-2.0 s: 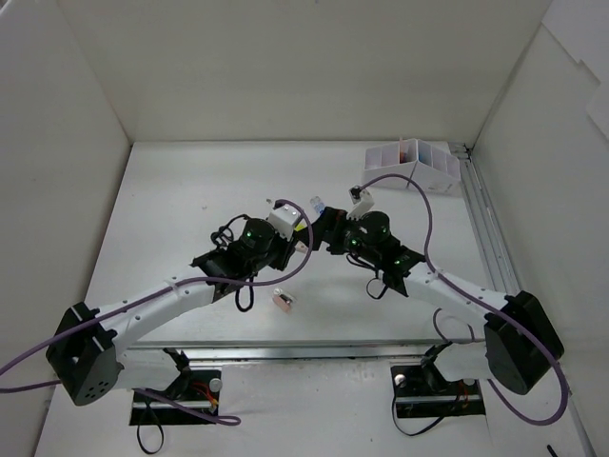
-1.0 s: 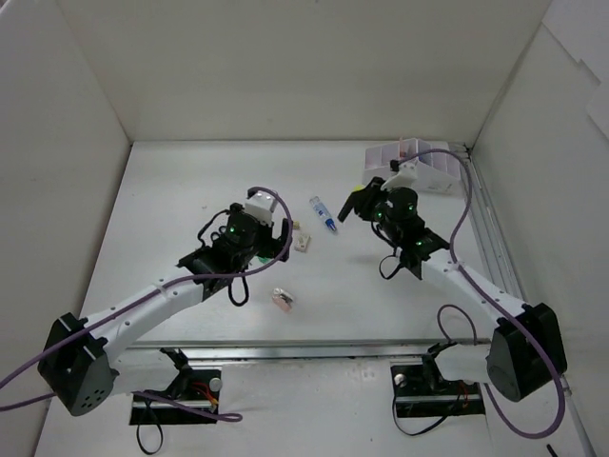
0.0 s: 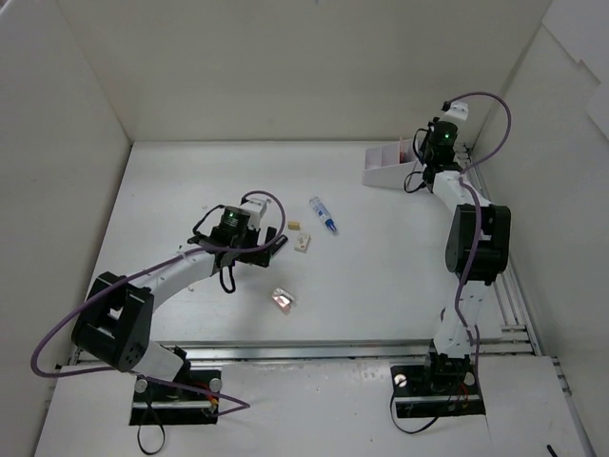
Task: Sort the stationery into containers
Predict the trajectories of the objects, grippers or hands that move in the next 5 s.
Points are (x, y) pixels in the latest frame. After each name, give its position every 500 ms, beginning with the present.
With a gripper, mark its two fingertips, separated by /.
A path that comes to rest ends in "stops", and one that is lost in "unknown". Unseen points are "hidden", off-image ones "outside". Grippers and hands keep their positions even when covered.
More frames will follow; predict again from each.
green highlighter: hidden hidden hidden (266, 254) (281, 258) (287, 271) (290, 278) (292, 265) (387, 164) hidden hidden
robot's left gripper: (240, 248)/(269, 256) (256, 249)/(275, 258) (262, 256)/(274, 262) (268, 258)/(272, 260) (287, 258)/(291, 258) (293, 277)/(297, 277) (297, 284)/(301, 283) (290, 276)/(306, 275) (235, 235)/(261, 226) (223, 234)/(250, 223) (223, 230)/(250, 219)
robot's right gripper: (433, 136)/(436, 136) (416, 149)/(440, 157) (428, 126)/(456, 136) (406, 141)/(438, 136) (338, 231)/(348, 197) (305, 290)/(297, 252) (301, 284)/(297, 265) (298, 275)/(298, 272) (376, 180)/(379, 178) (442, 137)/(445, 137) (426, 146)/(429, 146)

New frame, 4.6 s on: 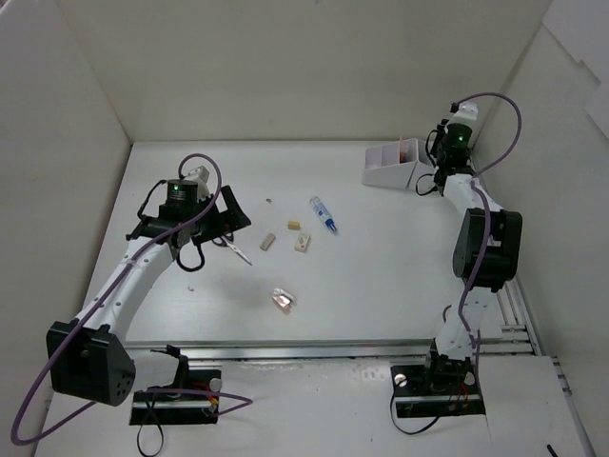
black-handled scissors: (232, 247) (232, 247) (232, 247) (232, 247) (232, 247) (233, 246) (239, 235) (267, 235) (295, 244) (303, 240) (355, 177)
robot's left gripper: (222, 234)/(250, 223) (223, 230)/(250, 219) (225, 230)/(252, 219) (234, 226)/(263, 221) (205, 245)/(229, 233) (203, 246)/(216, 238) (217, 237)/(217, 237) (254, 203)/(254, 203) (292, 223)/(292, 223) (290, 214)/(295, 217) (245, 196)/(280, 204)
robot's right gripper: (441, 138)/(444, 138) (426, 146)/(429, 146) (420, 144)/(431, 145) (386, 149)/(419, 150) (375, 211)/(409, 213) (382, 215)/(418, 218) (381, 217)/(417, 219) (331, 228)/(359, 213) (293, 230)/(312, 217) (299, 220)/(300, 220) (355, 159)/(356, 159)

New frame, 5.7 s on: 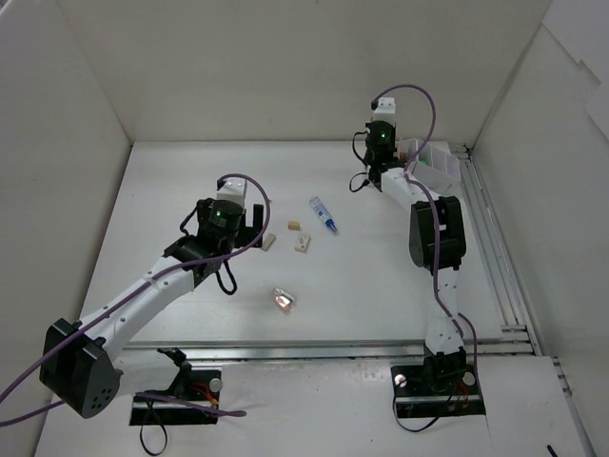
robot's left gripper: (222, 226)/(257, 229) (223, 233)/(257, 236) (223, 232)/(257, 236) (223, 231)/(257, 235) (217, 231)/(252, 233) (218, 247)/(251, 248) (219, 258)/(252, 258) (217, 261)/(250, 261) (216, 260)/(249, 260) (221, 253)/(254, 253) (221, 253)/(254, 253)
robot's right gripper: (387, 130)/(388, 130) (396, 96)/(397, 96) (390, 104)/(391, 104) (385, 138)/(390, 138) (383, 110)/(414, 110) (336, 177)/(365, 165) (319, 221)/(342, 209) (321, 221)/(327, 218) (343, 179)/(350, 174) (369, 169)/(374, 163) (381, 164)/(384, 157)

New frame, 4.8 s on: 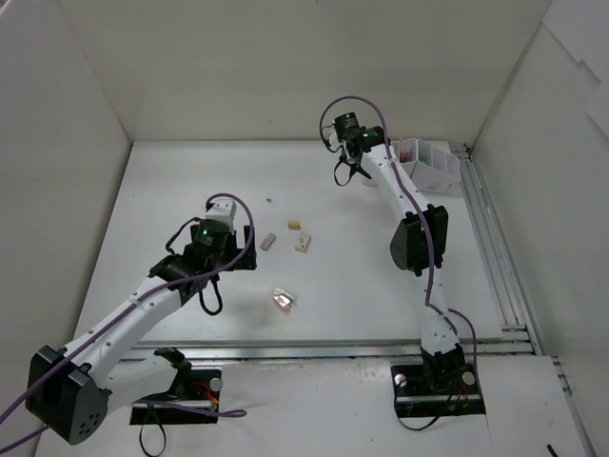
blue-capped glue bottle: hidden hidden (382, 160) (378, 160) hidden (369, 168) hidden (369, 168) stops
robot's left gripper: (221, 253)/(255, 254) (221, 252)/(254, 253) (220, 250)/(253, 250) (218, 248)/(250, 247) (219, 251)/(251, 249) (220, 250)/(251, 249) (221, 249)/(252, 248) (208, 264)/(240, 260) (205, 267)/(237, 262) (207, 267)/(239, 262) (222, 243)/(254, 244)
robot's right gripper: (376, 168)/(380, 161) (384, 168)/(387, 161) (386, 162)/(388, 155) (383, 162)/(384, 154) (381, 161)/(382, 149) (376, 157)/(378, 140) (333, 165)/(361, 145) (292, 242)/(322, 238) (293, 244)/(310, 244) (329, 225)/(336, 225) (422, 153)/(429, 154)

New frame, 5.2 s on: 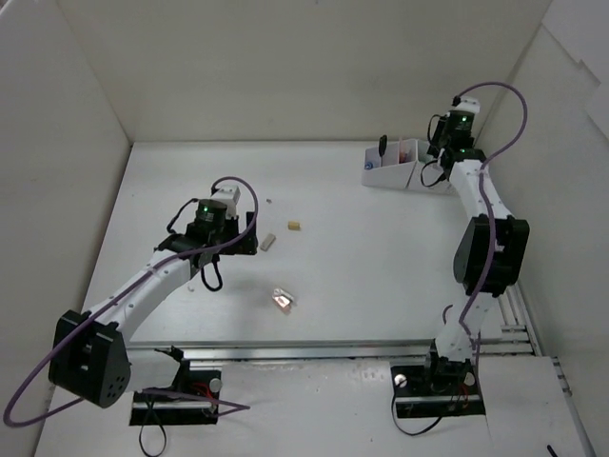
pink mini stapler: (284, 300) (284, 300) (284, 300) (284, 300) (284, 300) hidden hidden hidden (442, 165) stops
robot's left gripper: (225, 241)/(257, 242) (233, 238)/(263, 240) (232, 235)/(262, 237) (220, 248)/(251, 246) (210, 276)/(240, 269) (207, 281)/(237, 273) (209, 276)/(241, 269) (228, 246)/(259, 243) (234, 241)/(264, 239) (233, 240)/(263, 238) (224, 250)/(254, 247)
robot's right gripper: (436, 144)/(443, 146) (437, 145)/(443, 146) (432, 147)/(454, 151) (331, 197)/(359, 184) (271, 322)/(288, 295) (280, 299)/(285, 293) (329, 233)/(336, 230) (436, 146)/(444, 147) (435, 153)/(442, 154) (430, 155)/(449, 159) (329, 168)/(359, 158)

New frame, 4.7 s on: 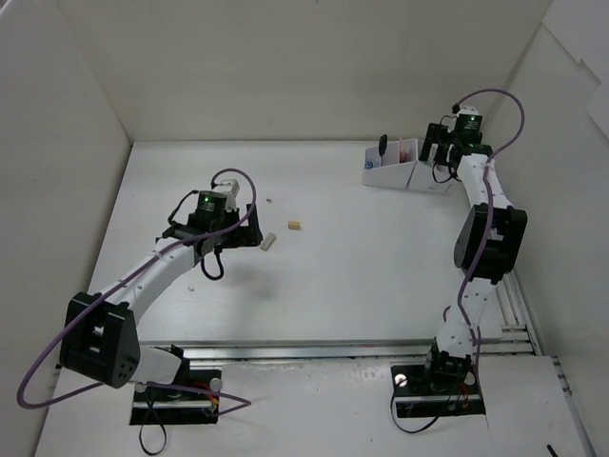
robot's left gripper: (232, 240)/(262, 238) (221, 254)/(251, 251) (216, 266)/(247, 264) (215, 267)/(246, 265) (220, 266)/(251, 265) (235, 241)/(264, 246) (245, 239)/(271, 247) (254, 245)/(275, 253) (262, 246)/(275, 251) (273, 249)/(275, 250) (301, 260)/(303, 262)
robot's right gripper: (423, 154)/(451, 159) (300, 194)/(325, 177) (284, 232)/(299, 214) (290, 227)/(291, 227) (347, 179)/(349, 178) (452, 147)/(454, 147) (451, 154)/(455, 155) (441, 152)/(461, 158) (420, 146)/(450, 153) (374, 197)/(404, 199) (318, 237)/(338, 233)

